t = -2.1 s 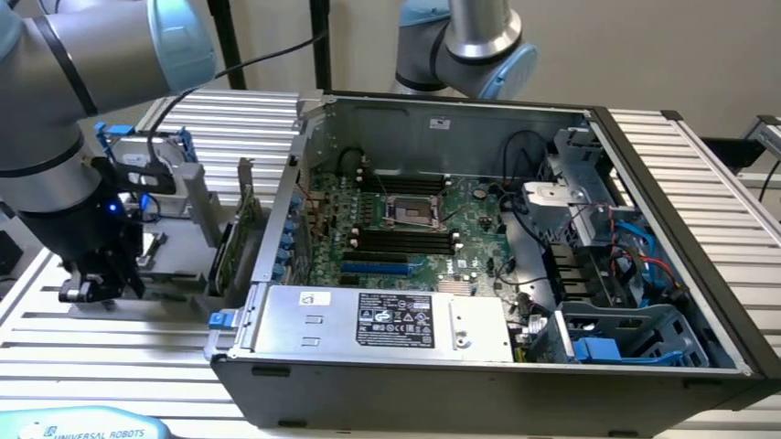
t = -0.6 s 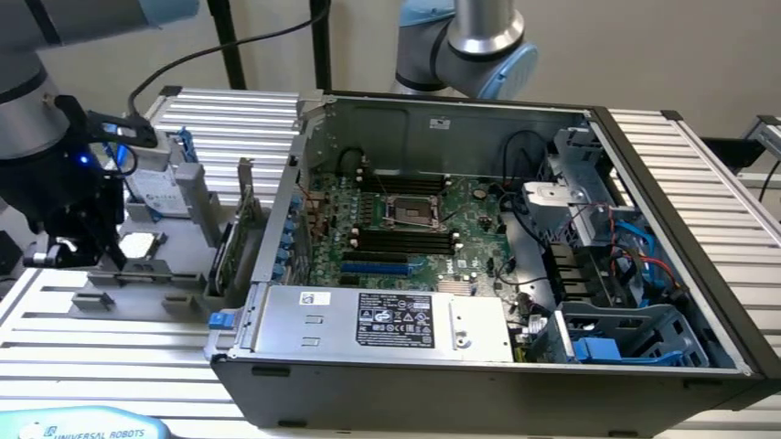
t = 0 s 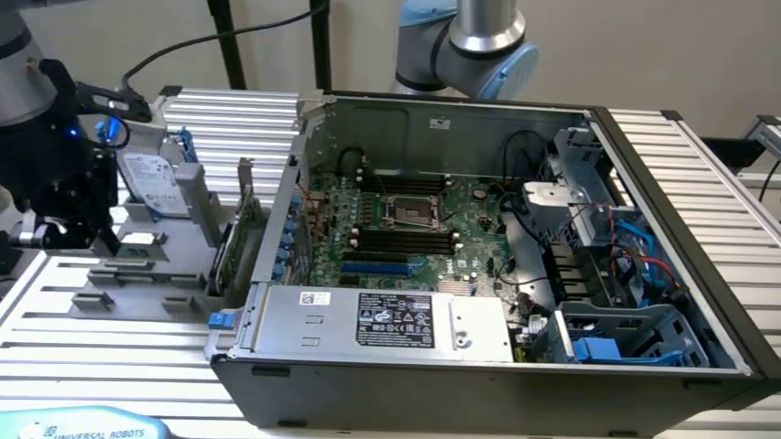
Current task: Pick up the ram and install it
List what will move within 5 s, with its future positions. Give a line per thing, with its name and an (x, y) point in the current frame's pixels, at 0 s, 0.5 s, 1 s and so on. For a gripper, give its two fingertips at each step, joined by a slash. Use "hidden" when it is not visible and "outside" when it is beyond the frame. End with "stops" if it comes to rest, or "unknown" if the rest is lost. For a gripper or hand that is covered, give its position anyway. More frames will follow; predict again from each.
green RAM stick: (100, 250) (104, 236) (114, 221) (127, 206) (148, 197) (168, 187) (189, 178) (212, 171) (238, 168) (265, 168) (290, 168)
gripper: (108, 249)/(107, 251) (110, 235)/(108, 237) (121, 220)/(120, 223) (137, 205)/(136, 207) (155, 190)/(153, 193) (176, 179)/(175, 181) (200, 171)/(199, 173) (226, 167)/(225, 169) (252, 165)/(252, 168) (278, 165)/(277, 167) (302, 165)/(302, 167)

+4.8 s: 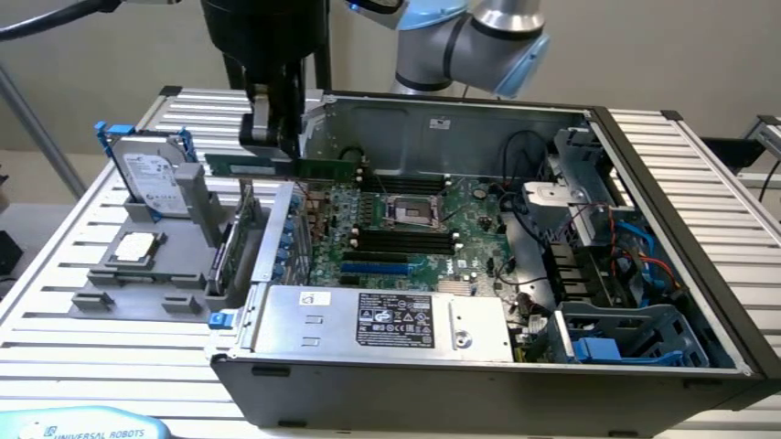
green RAM stick: (281, 168) (305, 169) (329, 169) (354, 169) (378, 169) (388, 167) (394, 165) (400, 162) stops
gripper: (292, 165)/(292, 167) (317, 165)/(317, 168) (341, 167)/(341, 169) (365, 168)/(365, 171) (388, 168)/(388, 170) (398, 162)/(399, 165) (403, 157)/(403, 160) (409, 157)/(409, 159) (412, 160)/(412, 162) stops

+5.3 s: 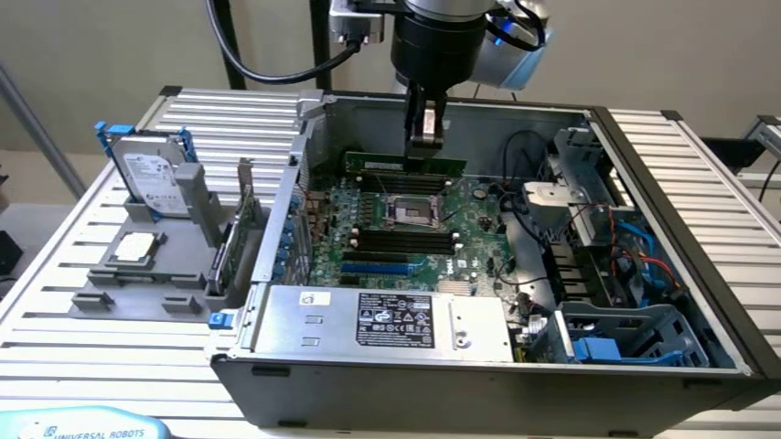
green RAM stick: (405, 165) (405, 165) (405, 165) (407, 167) (408, 169) (409, 171) (409, 174) (409, 178) (409, 181) (409, 187) (411, 193)
gripper: (412, 163)/(412, 165) (412, 163)/(412, 165) (412, 163)/(412, 165) (412, 163)/(412, 165) (412, 164)/(413, 166) (415, 169)/(415, 171) (414, 171)/(414, 173) (414, 175)/(414, 177) (414, 179)/(414, 181) (415, 185)/(415, 187) (417, 191)/(417, 193)

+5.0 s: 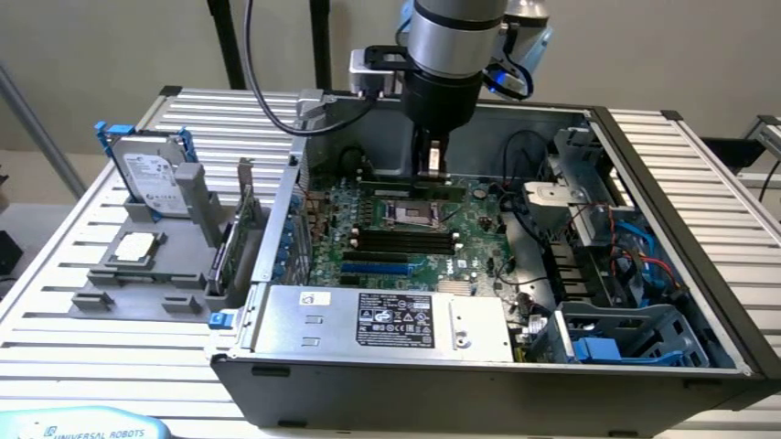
green RAM stick: (411, 193) (412, 199) (412, 205) (411, 210) (409, 216) (409, 222) (408, 227) (407, 231) (407, 235) stops
gripper: (417, 191)/(417, 193) (417, 197)/(417, 199) (416, 202)/(416, 204) (415, 207)/(415, 209) (414, 213)/(415, 215) (414, 219)/(414, 221) (413, 224)/(413, 226) (412, 229)/(413, 231) (412, 234)/(412, 235) stops

